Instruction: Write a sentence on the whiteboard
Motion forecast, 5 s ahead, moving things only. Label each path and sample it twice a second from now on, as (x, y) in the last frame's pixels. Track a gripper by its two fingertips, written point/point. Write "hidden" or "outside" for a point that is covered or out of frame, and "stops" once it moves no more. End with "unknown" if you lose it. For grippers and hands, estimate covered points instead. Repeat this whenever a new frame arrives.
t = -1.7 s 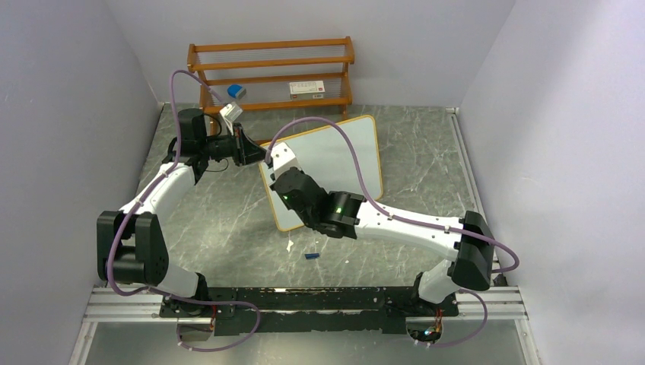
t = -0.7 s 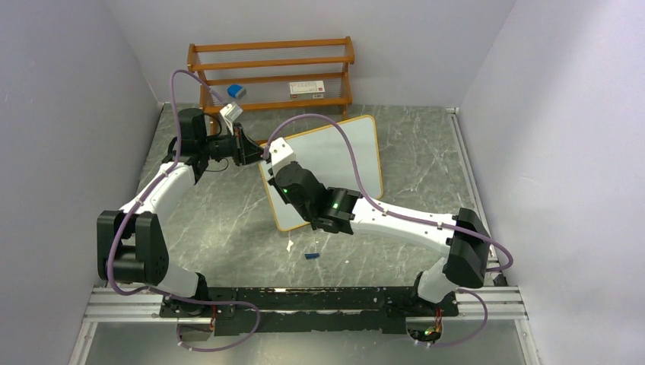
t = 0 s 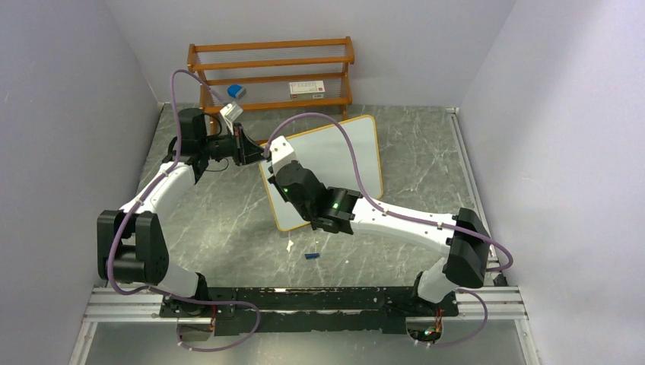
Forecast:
robot's right gripper: (281, 173)/(283, 172) (281, 173)/(283, 172) (282, 173)/(284, 172) (284, 176)/(286, 175) (290, 182)/(292, 180) (291, 183)/(293, 182) (292, 184)/(294, 182) (292, 184)/(294, 182) (292, 183)/(294, 182) (290, 178)/(292, 176) (289, 173)/(291, 172)

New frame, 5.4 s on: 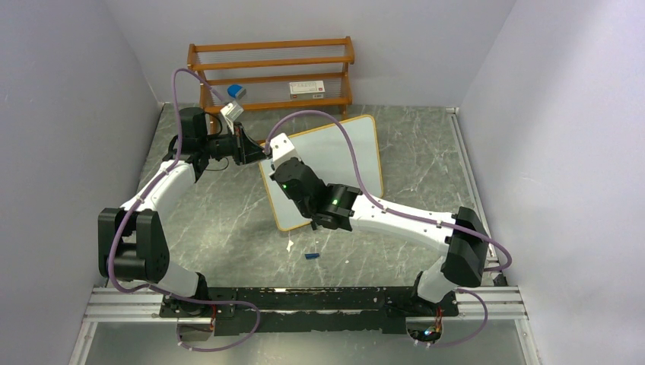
blue marker: (273, 167) (281, 169) (285, 171) stops
robot's right gripper: (287, 170)/(289, 169) (292, 171)/(294, 169) (296, 177)/(298, 175) stops

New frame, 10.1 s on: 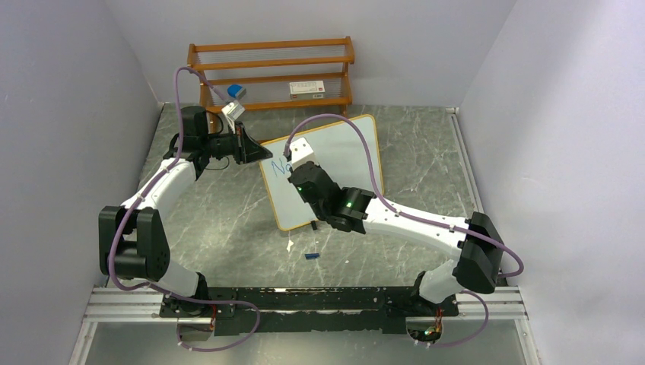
blue marker: (291, 170) (291, 169) (291, 168) (292, 168) (295, 171) (295, 171) (295, 168) (297, 166) (302, 165) (314, 159) (318, 156)
robot's right gripper: (304, 175)/(306, 174) (304, 174)/(306, 172) (304, 173)/(306, 172) (304, 174)/(307, 173) (308, 178)/(310, 177) (308, 177)/(311, 176) (309, 175)/(311, 174) (308, 171)/(310, 170) (309, 170)/(311, 169) (325, 165)/(327, 164) (322, 165)/(324, 164)

